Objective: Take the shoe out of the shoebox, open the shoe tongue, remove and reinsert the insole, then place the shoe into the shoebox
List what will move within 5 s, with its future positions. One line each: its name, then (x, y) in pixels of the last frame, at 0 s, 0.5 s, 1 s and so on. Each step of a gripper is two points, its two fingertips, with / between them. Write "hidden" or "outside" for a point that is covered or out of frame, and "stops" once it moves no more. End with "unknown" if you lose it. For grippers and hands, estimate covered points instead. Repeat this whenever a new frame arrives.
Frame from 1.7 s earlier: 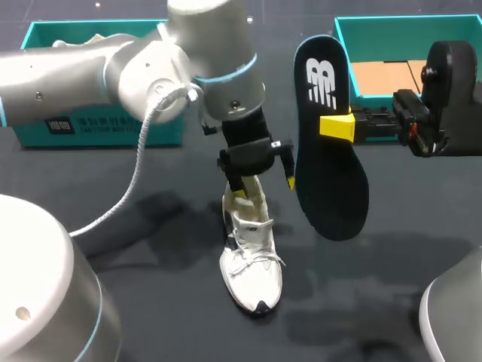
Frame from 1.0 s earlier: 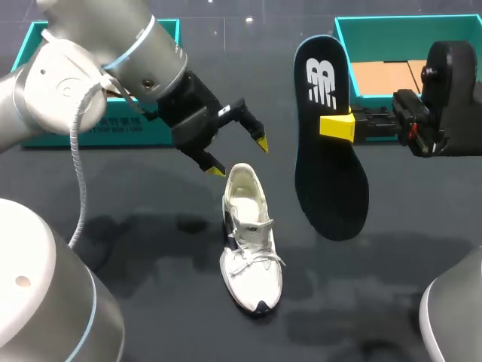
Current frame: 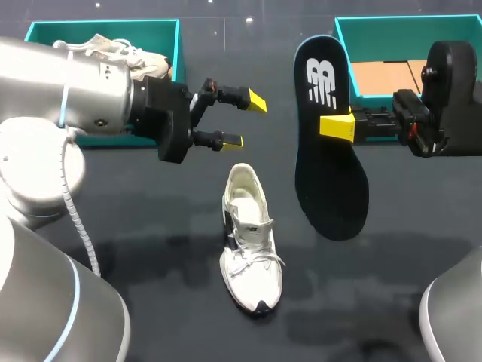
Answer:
black and blue insole: (330, 140) (334, 131) (337, 122) (332, 114) (313, 109) (296, 102) (284, 100) (276, 104) (273, 104) (274, 101) (269, 102)
robot's left gripper: (263, 108)/(243, 140) (249, 89)/(240, 120) (239, 91)/(233, 121) (239, 91)/(233, 121) (244, 96)/(239, 127) (255, 92)/(250, 128) (267, 94)/(259, 128) (281, 94)/(275, 116) (282, 99)/(278, 109) (278, 103)/(278, 105) (278, 103)/(278, 105)
robot's right gripper: (319, 123)/(318, 121) (329, 104)/(329, 103) (330, 91)/(330, 90) (322, 86)/(321, 86) (302, 80)/(302, 81) (281, 69)/(281, 70) (273, 66)/(274, 67) (266, 77)/(266, 78) stops

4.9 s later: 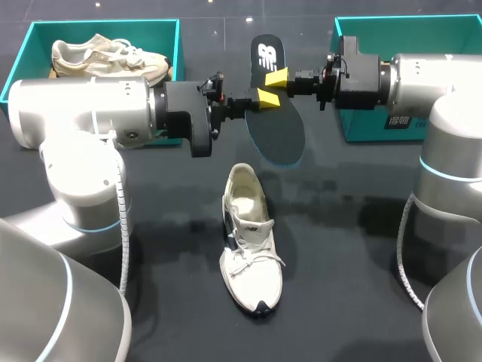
black and blue insole: (273, 102) (253, 105) (233, 109) (215, 103) (208, 102) (208, 98) (214, 103) (224, 115) (234, 127) (245, 139) (251, 142)
robot's left gripper: (278, 103)/(278, 105) (267, 104)/(266, 106) (238, 106)/(238, 108) (227, 104)/(226, 107) (212, 108)/(212, 111) (214, 109)/(214, 111) (211, 106)/(211, 108) (218, 106)/(218, 106) (238, 115)/(239, 114) (251, 129)/(251, 127) (258, 130)/(258, 128)
robot's right gripper: (265, 79)/(265, 81) (271, 70)/(271, 88) (292, 74)/(290, 100) (292, 74)/(290, 100) (312, 86)/(308, 113) (325, 87)/(320, 114) (325, 87)/(320, 114) (325, 87)/(320, 114) (325, 87)/(320, 114) (325, 87)/(320, 114) (317, 93)/(319, 118)

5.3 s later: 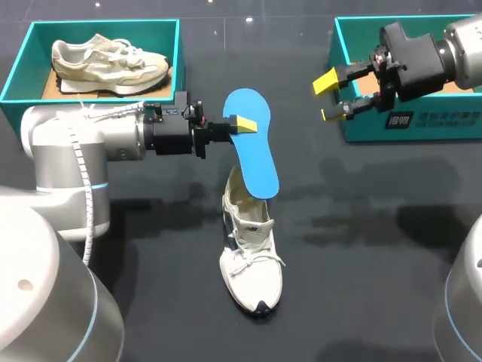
robot's right gripper: (313, 89)/(321, 113) (303, 83)/(324, 107) (273, 73)/(312, 94) (247, 74)/(296, 85) (231, 80)/(284, 81) (226, 79)/(280, 75) (241, 75)/(293, 77) (257, 72)/(304, 84) (269, 76)/(307, 97) (279, 89)/(306, 116) (282, 102)/(298, 133)

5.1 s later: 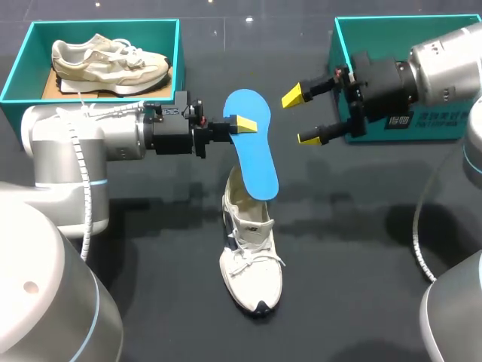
black and blue insole: (252, 142) (242, 125) (229, 101) (226, 89) (220, 92) (215, 106) (219, 121) (225, 126) (235, 124) (241, 122) (244, 120)
robot's left gripper: (257, 129)/(257, 127) (247, 115)/(247, 114) (235, 102)/(235, 102) (234, 95)/(234, 96) (231, 101)/(231, 103) (223, 114)/(224, 117) (227, 123)/(227, 126) (230, 121)/(230, 123) (241, 120)/(241, 122) (247, 120)/(247, 122) (252, 118)/(252, 119)
robot's right gripper: (282, 104)/(297, 136) (281, 108)/(290, 140) (280, 110)/(287, 143) (281, 110)/(287, 143) (281, 110)/(288, 143) (280, 110)/(287, 143) (280, 110)/(287, 143) (280, 110)/(287, 143) (266, 115)/(275, 141) (254, 124)/(259, 138) (248, 128)/(251, 137)

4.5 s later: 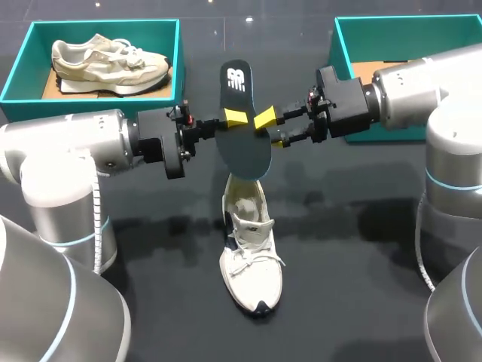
black and blue insole: (241, 122) (244, 120) (247, 118) (249, 119) (253, 121) (258, 124) (263, 120) (268, 118) (270, 118) (266, 120) (261, 122)
robot's left gripper: (247, 120)/(247, 122) (252, 118)/(252, 119) (254, 116)/(254, 118) (254, 116)/(254, 118) (243, 112)/(242, 132) (212, 108)/(206, 142) (210, 117)/(200, 154) (199, 127)/(187, 172) (193, 126)/(180, 172) (188, 128)/(183, 170) (195, 149)/(189, 186)
robot's right gripper: (254, 124)/(259, 138) (248, 128)/(251, 137) (245, 131)/(247, 136) (244, 133)/(245, 134) (249, 133)/(249, 134) (254, 135)/(254, 137) (257, 129)/(258, 130) (268, 134)/(269, 135) (263, 136)/(264, 137) (260, 141)/(260, 141) (256, 140)/(257, 140)

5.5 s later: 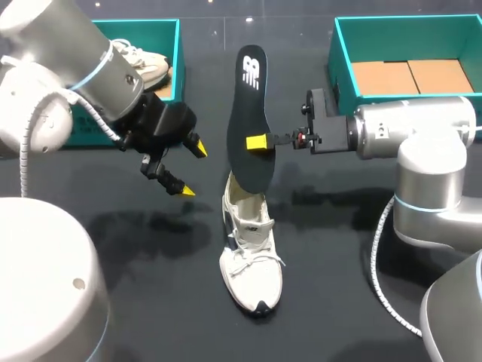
black and blue insole: (251, 123) (245, 126) (240, 128) (239, 131) (237, 136) (239, 139) (241, 138) stops
robot's left gripper: (202, 159)/(192, 194) (200, 172)/(190, 205) (200, 174)/(191, 207) (200, 175)/(191, 207) (206, 179)/(199, 212) (211, 179)/(207, 212) stops
robot's right gripper: (246, 142)/(246, 143) (239, 147)/(239, 146) (236, 149)/(235, 149) (235, 152)/(235, 152) (233, 157)/(233, 157) (235, 161)/(234, 161) (236, 158)/(236, 158) (238, 161)/(238, 161) (237, 159)/(237, 158) (242, 160)/(242, 159) (238, 159)/(238, 159)

